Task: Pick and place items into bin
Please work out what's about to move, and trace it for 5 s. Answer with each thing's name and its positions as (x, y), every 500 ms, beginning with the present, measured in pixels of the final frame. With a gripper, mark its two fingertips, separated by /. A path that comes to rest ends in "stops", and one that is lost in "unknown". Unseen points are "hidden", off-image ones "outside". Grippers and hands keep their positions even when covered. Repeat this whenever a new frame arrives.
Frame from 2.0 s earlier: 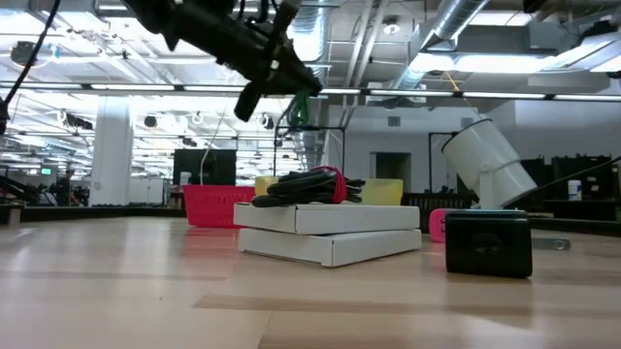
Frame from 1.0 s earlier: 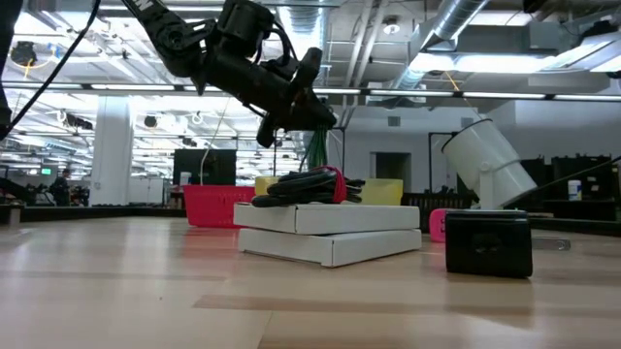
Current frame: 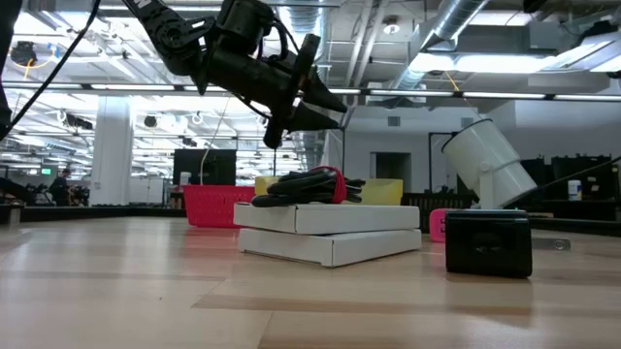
robot's left gripper: (340, 126)/(348, 113) (357, 85)/(358, 60) outside outside (182, 25)/(185, 22) stops
robot's right gripper: outside outside outside outside outside outside (381, 75)/(372, 73) (381, 87)/(364, 85) (380, 113)/(356, 112) (362, 129)/(336, 128) (352, 137)/(328, 137)

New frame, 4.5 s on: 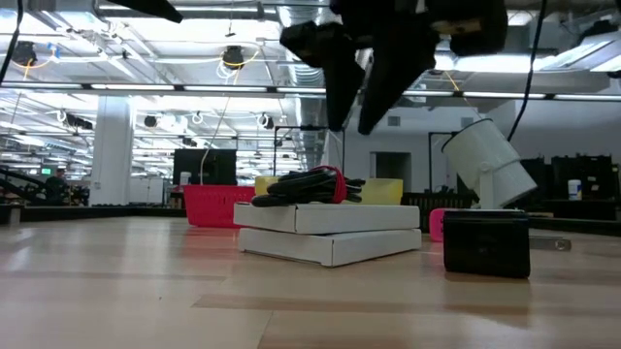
black cable bundle with red strap: (309, 188) (309, 188) (309, 188) (307, 188) (301, 185) (299, 186) (304, 185) (299, 144) (306, 134) (332, 166) hidden
robot's right gripper: (362, 129)/(336, 128) (352, 137)/(328, 137) (335, 132)/(313, 134) (349, 174)/(326, 177) (347, 176)/(329, 178) (338, 176)/(337, 176) (344, 176)/(344, 176) (338, 133)/(338, 133) (331, 119)/(331, 119) (348, 134)/(347, 134) (358, 137)/(356, 136)

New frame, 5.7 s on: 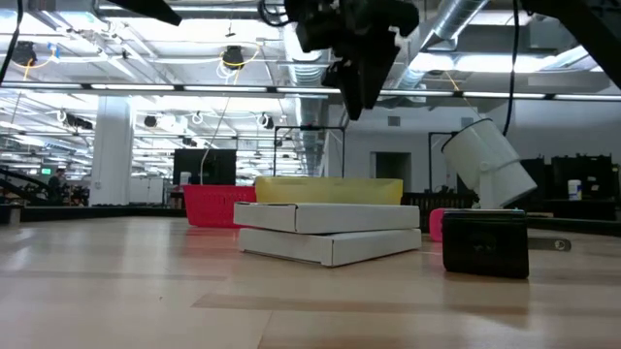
robot's right gripper: (369, 105)/(355, 117) (381, 75)/(367, 98) (431, 85)/(403, 90) (461, 151)/(433, 148) (471, 181)/(432, 174) (466, 182)/(421, 174) (483, 204)/(437, 195) (470, 208)/(425, 197) (470, 222)/(426, 212) stops

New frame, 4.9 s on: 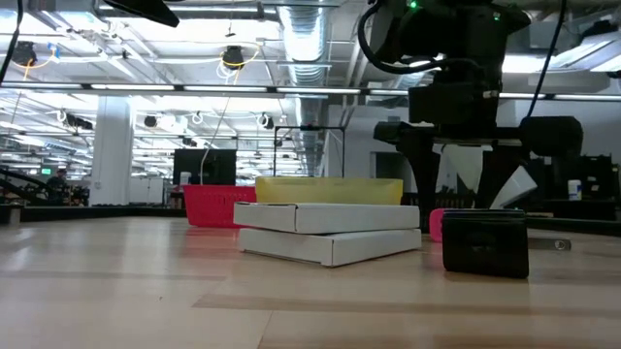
pink USB charger: (449, 225) (449, 225) (450, 225) (455, 225) (454, 225) (458, 218) (455, 212) (443, 217) (443, 223) stops
robot's right gripper: (472, 224)/(426, 215) (472, 224)/(426, 215) (472, 224)/(426, 215) (478, 240)/(440, 231) (472, 240)/(438, 231) (477, 239)/(446, 230) (471, 207)/(443, 198) (451, 185)/(436, 178) (459, 195)/(448, 193) (451, 198)/(438, 195) (464, 204)/(432, 198)

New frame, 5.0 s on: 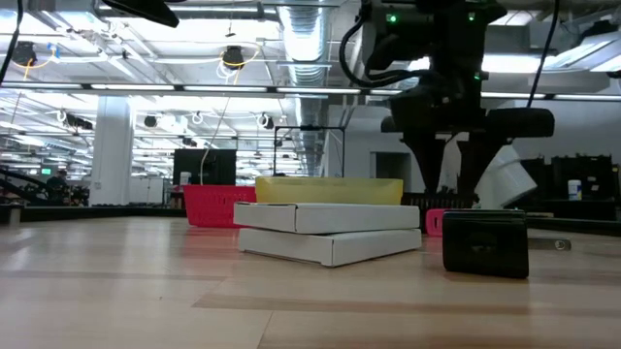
robot's right gripper: (462, 202)/(431, 196) (470, 216)/(435, 209) (463, 214)/(430, 205) (461, 217)/(428, 209) (473, 228)/(439, 221) (485, 240)/(454, 232) (487, 240)/(455, 229) (506, 242)/(460, 225) (499, 235)/(454, 218) (498, 232)/(453, 218) (494, 230)/(450, 219)

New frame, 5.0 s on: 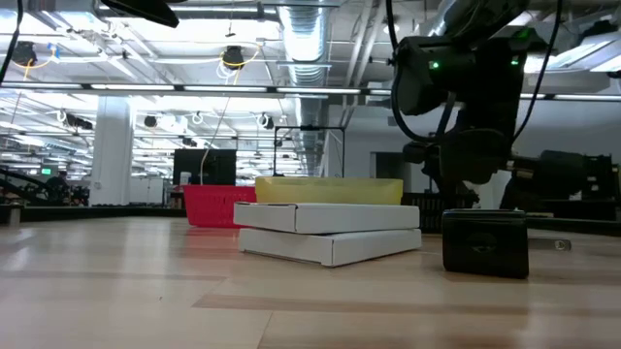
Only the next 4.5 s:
pink USB charger: hidden hidden hidden hidden hidden (431, 162) (422, 164) (410, 168) hidden hidden
robot's right gripper: (493, 230)/(450, 219) (507, 240)/(462, 230) (489, 238)/(464, 231) (490, 237)/(465, 228) (475, 210)/(450, 204) (444, 174)/(426, 168) (428, 176)/(415, 170) (414, 177)/(403, 171) (414, 179)/(401, 172) (433, 179)/(423, 176)

